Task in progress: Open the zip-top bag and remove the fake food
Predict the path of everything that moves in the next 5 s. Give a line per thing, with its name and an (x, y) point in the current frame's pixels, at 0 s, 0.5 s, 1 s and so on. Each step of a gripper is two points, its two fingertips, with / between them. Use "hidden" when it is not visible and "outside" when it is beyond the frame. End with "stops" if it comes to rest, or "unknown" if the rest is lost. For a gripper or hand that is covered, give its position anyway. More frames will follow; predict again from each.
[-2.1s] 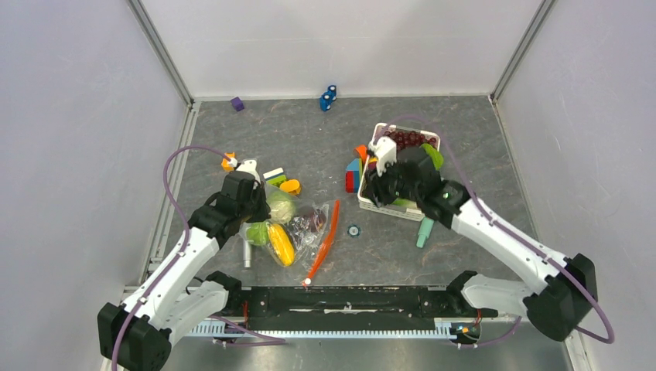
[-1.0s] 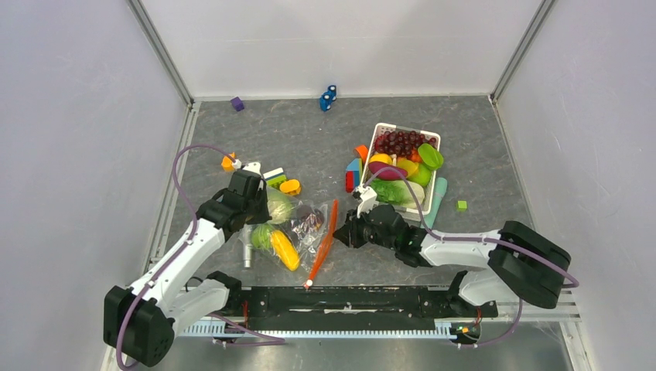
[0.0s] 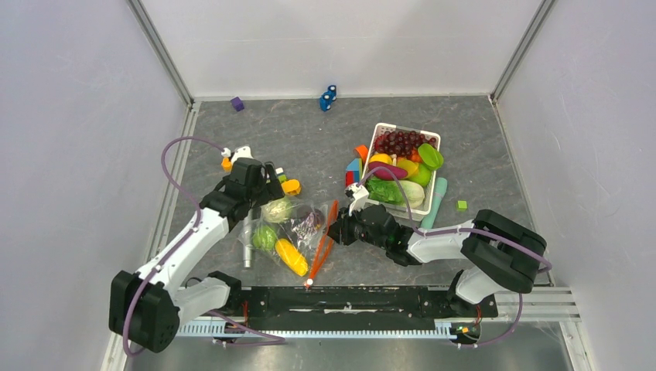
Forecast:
dark red toy fruit: (314, 219) (314, 219) (315, 220) (317, 222) (318, 222) (320, 221) (333, 224) (374, 200) (413, 191) (417, 191) (418, 195)
small black toy plum: (298, 229) (298, 229) (299, 230) (299, 234) (298, 239) (297, 242) (299, 242) stops
pale green toy cabbage: (276, 208) (276, 207) (278, 210) (280, 215) (284, 219) stops
robot's left gripper: (253, 197)/(279, 188) (257, 195)/(280, 186) (272, 189)/(272, 189) (277, 194)/(277, 194) (282, 198)/(282, 198) stops
robot's right gripper: (323, 230)/(326, 228) (324, 230)/(326, 229) (322, 229)/(327, 226) (315, 227)/(326, 220) (306, 225)/(327, 214) (307, 227)/(325, 217) (320, 232)/(338, 219) (360, 204)/(382, 196) (404, 190)/(428, 190) (407, 191)/(432, 190) (406, 192)/(435, 190)

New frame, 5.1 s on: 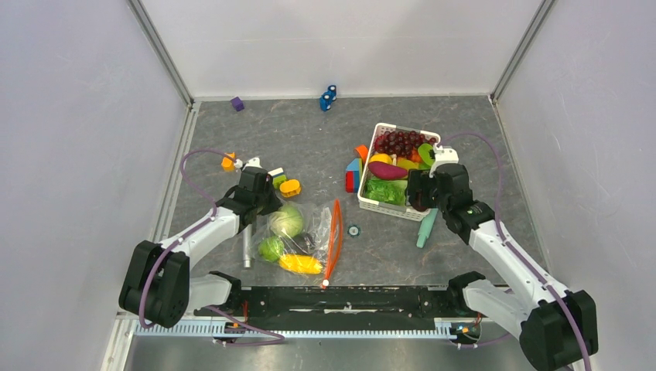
clear zip-top bag with orange zipper: (297, 240) (297, 240) (297, 240) (297, 240) (297, 240) (297, 240) (298, 241) (300, 247) (301, 248) (303, 251) (305, 250)
small black toy plum: (303, 243) (303, 243) (303, 243) (303, 243) (303, 243) (303, 243) (304, 244) (305, 249) (306, 250) (309, 253) (314, 252)
robot's left gripper: (280, 202)/(280, 202) (280, 202)/(280, 202) (280, 202)/(280, 202) (280, 202)/(280, 202) (280, 202)/(280, 202) (280, 202)/(280, 202) (280, 202)/(280, 202) (264, 209)/(287, 201) (255, 221)/(277, 210) (274, 225)/(278, 222) (280, 226)/(280, 226)
robot's right gripper: (407, 191)/(435, 190) (412, 177)/(439, 176) (418, 190)/(429, 189) (416, 188)/(427, 188) (416, 189)/(435, 188) (397, 191)/(407, 187) (351, 239)/(355, 235) (334, 244)/(337, 241) (332, 248)/(335, 245) (336, 258)/(340, 255) (329, 262)/(335, 256)

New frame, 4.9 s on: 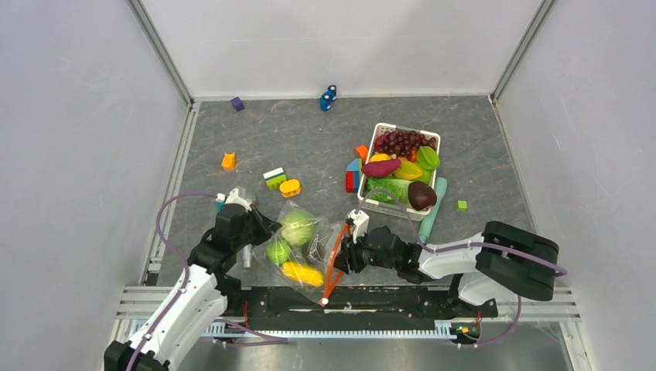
small black toy plum: (314, 252) (318, 251) (321, 247) (329, 245) (347, 230) (373, 189) (393, 164) (410, 145) (412, 137) (408, 138) (412, 151)
robot's right gripper: (330, 262)/(336, 257) (311, 256)/(327, 242) (309, 255)/(328, 241) (315, 252)/(329, 242) (332, 242)/(347, 232) (360, 190)/(378, 183) (390, 169)/(410, 164) (409, 146)/(429, 144) (406, 143)/(425, 141) (403, 145)/(428, 142) (404, 139)/(432, 135)

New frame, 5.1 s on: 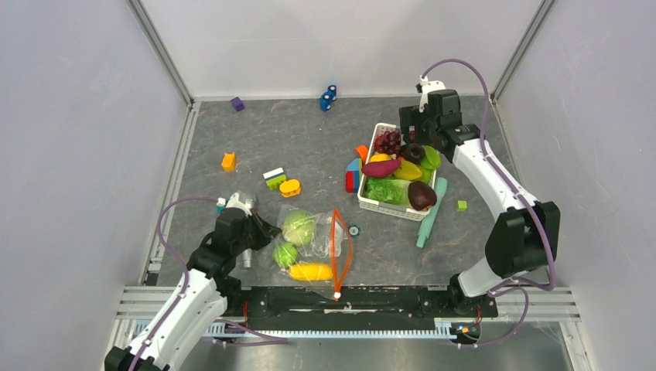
yellow toy corn: (311, 272) (311, 272) (311, 272) (311, 272) (310, 272) (308, 273) (308, 273) (315, 268) (334, 260) (364, 241) (400, 173)
robot's right gripper: (404, 135)/(433, 131) (367, 172)/(382, 164) (350, 236)/(353, 234) (335, 261)/(336, 259) (325, 270)/(331, 259) (314, 279)/(322, 259) (313, 278)/(317, 266) (321, 274)/(327, 261) (340, 266)/(347, 254) (369, 252)/(380, 243) (400, 184)/(416, 180)

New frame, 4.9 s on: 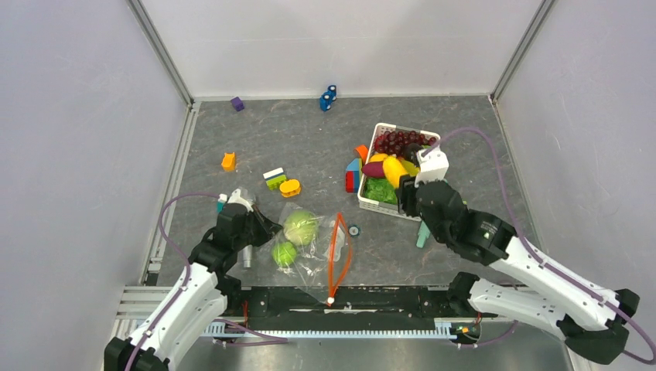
yellow toy corn: (398, 175) (409, 161) (407, 157) (406, 154) (408, 147) (412, 141) (407, 149) (407, 155) (407, 156) (406, 157) (398, 157)
robot's right gripper: (397, 190)/(412, 186) (414, 170)/(429, 167) (409, 166)/(424, 163) (404, 166)/(417, 167) (403, 161)/(413, 168) (416, 152)/(431, 146) (416, 157)/(427, 146) (414, 164)/(427, 157) (411, 165)/(425, 160) (408, 166)/(423, 161) (405, 168)/(425, 161)

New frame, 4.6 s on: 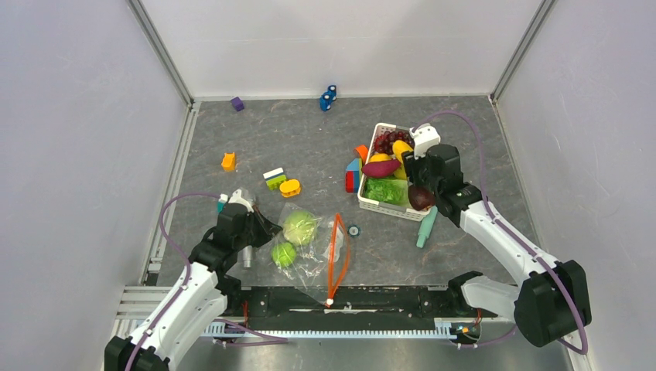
clear zip-top bag with orange zipper: (312, 253) (312, 253) (312, 253) (312, 253) (308, 252) (303, 251) (298, 250) stops
yellow toy corn: (406, 157) (395, 157) stops
small round green toy fruit: (283, 254) (283, 254) (283, 254) (284, 254) (289, 256) (295, 257) (301, 259) (316, 274) stops
robot's left gripper: (281, 228)/(281, 228) (281, 228)/(281, 228) (281, 228)/(281, 228) (281, 228)/(281, 228) (282, 228)/(282, 228) (283, 228)/(283, 228) (290, 213)/(290, 213) (291, 221)/(291, 221) stops
robot's right gripper: (408, 166)/(423, 161) (405, 167)/(425, 160) (407, 160)/(430, 152) (377, 178)/(393, 167) (348, 246)/(352, 241) (336, 258)/(338, 256) (331, 251)/(334, 249) (322, 262)/(330, 253) (318, 271)/(330, 256) (307, 284)/(319, 264) (308, 286)/(320, 265)

